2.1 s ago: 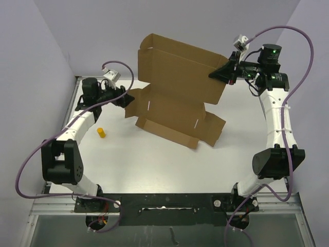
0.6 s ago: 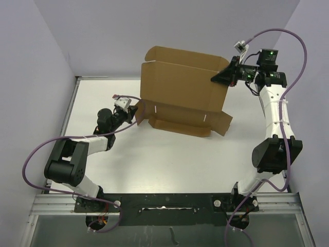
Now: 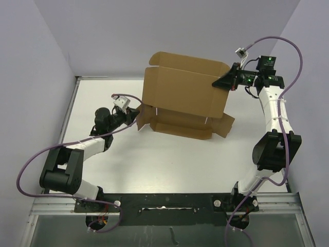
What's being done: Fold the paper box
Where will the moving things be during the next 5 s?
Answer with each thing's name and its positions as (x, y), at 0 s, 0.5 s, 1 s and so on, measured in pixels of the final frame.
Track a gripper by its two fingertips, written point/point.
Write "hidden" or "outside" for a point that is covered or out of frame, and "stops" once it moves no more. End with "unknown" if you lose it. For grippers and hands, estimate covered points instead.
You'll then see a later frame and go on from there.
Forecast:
robot's left gripper: (139, 110)/(139, 111) (121, 107)/(127, 111) (127, 100)/(128, 101) (142, 108)/(144, 110) (147, 108)/(151, 114) (146, 110)/(148, 117) (130, 105)/(132, 107) (147, 103)/(148, 110) (151, 114)/(152, 120) (151, 120)/(152, 126) (154, 116)/(158, 122)
robot's right gripper: (212, 84)/(212, 84) (213, 88)/(213, 88) (213, 89)/(213, 89) (214, 88)/(214, 87) (215, 87)/(215, 87) (215, 89)/(215, 88) (215, 89)/(215, 89) (215, 89)/(215, 89) (216, 88)/(216, 88) (210, 88)/(210, 88) (207, 89)/(208, 89)

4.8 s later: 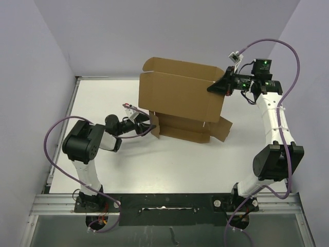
brown cardboard box: (182, 100) (183, 99) (183, 99) (181, 111) (179, 127) (181, 132) (181, 132) (179, 131) stops
robot's left gripper: (152, 118)/(156, 125) (154, 114)/(157, 116) (152, 114)/(153, 115) (143, 124)/(144, 124) (141, 142)/(142, 143) (142, 145)/(148, 147) (143, 151)/(144, 151) (141, 148)/(142, 148) (137, 145)/(142, 147) (139, 142)/(145, 144) (142, 141)/(143, 141)
robot's right gripper: (207, 89)/(208, 88) (207, 89)/(208, 89) (207, 88)/(208, 88) (207, 87)/(207, 87) (201, 103)/(202, 103) stops

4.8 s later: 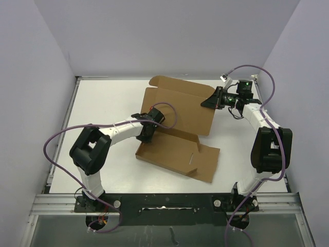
brown cardboard box: (178, 128) (177, 129) (176, 126) (176, 125) (174, 125) (171, 124) (168, 121) (166, 121) (166, 121) (169, 115) (171, 114)
robot's left gripper: (142, 141)/(143, 141) (137, 139)/(146, 143) (127, 121)/(142, 122) (130, 107)/(137, 106) (138, 103)/(141, 103) (139, 109)/(140, 109) (133, 109)/(134, 110) (133, 110)/(133, 110) (134, 110)/(135, 110) (138, 101)/(139, 102) (144, 102)/(145, 102)
robot's right gripper: (201, 104)/(202, 104) (201, 105)/(201, 105) (199, 102)/(199, 102) (194, 99)/(194, 98) (191, 98)/(191, 98) (191, 100)/(193, 97) (210, 121)/(218, 116) (208, 130)/(215, 129) (207, 130)/(208, 130) (206, 111)/(206, 110) (201, 118)/(201, 117)

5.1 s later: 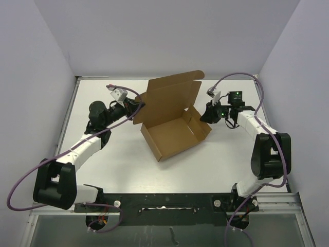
brown cardboard box: (171, 116) (170, 118) (169, 119) (169, 119) (169, 119) (168, 120) (168, 121) (168, 123) stops
robot's left gripper: (144, 102)/(145, 103) (143, 103)/(143, 104) (142, 105)/(142, 105) (141, 106)/(142, 106) (141, 106)/(142, 107) (141, 107)/(141, 107) (140, 107)/(141, 108) (140, 108)/(141, 108) (140, 108)/(141, 109) (139, 108)/(140, 109) (140, 112)/(141, 113)
robot's right gripper: (201, 119)/(202, 118) (198, 122)/(201, 122) (199, 121)/(199, 125) (199, 119)/(198, 124) (195, 122)/(195, 123) (191, 127)/(192, 128) (190, 132)/(192, 130) (191, 135)/(193, 132) (193, 139)/(200, 129) (191, 141)/(196, 136) (195, 136)/(196, 135)

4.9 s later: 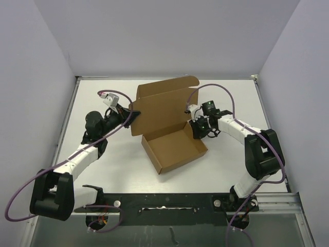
robot's left gripper: (139, 111)/(140, 111) (141, 119)/(141, 119) (142, 119)/(142, 119) (142, 121)/(143, 122) (142, 121)/(143, 122) (143, 118)/(143, 118) (137, 103)/(139, 105) (117, 95)/(123, 95) (102, 120)/(113, 116) (94, 138)/(106, 132) (94, 136)/(107, 132)
robot's right gripper: (195, 137)/(195, 137) (197, 136)/(199, 133) (197, 134)/(199, 131) (197, 136)/(201, 131) (200, 135)/(201, 134) (199, 135)/(206, 129) (204, 128)/(213, 121) (205, 129)/(213, 122) (205, 127)/(213, 119) (209, 128)/(215, 121) (208, 128)/(214, 121)

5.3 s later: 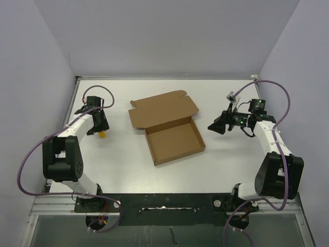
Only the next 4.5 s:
small yellow cylinder: (101, 133) (100, 133) (112, 126) (149, 111) (168, 113) (177, 127) (180, 130) (182, 131) stops
robot's left gripper: (94, 133)/(103, 131) (96, 133)/(101, 132) (106, 128)/(111, 127) (144, 111)/(147, 112) (163, 111)/(165, 114) (175, 130)/(178, 133) (176, 128)/(178, 129) (177, 130)/(180, 131) (177, 131)/(180, 132) (171, 126)/(180, 129)
robot's right gripper: (208, 127)/(214, 121) (208, 127)/(214, 121) (208, 128)/(214, 121) (196, 132)/(199, 120) (196, 136)/(197, 120) (193, 139)/(193, 124) (184, 140)/(186, 127) (181, 139)/(182, 130) (181, 137)/(182, 131) (183, 137)/(184, 131)

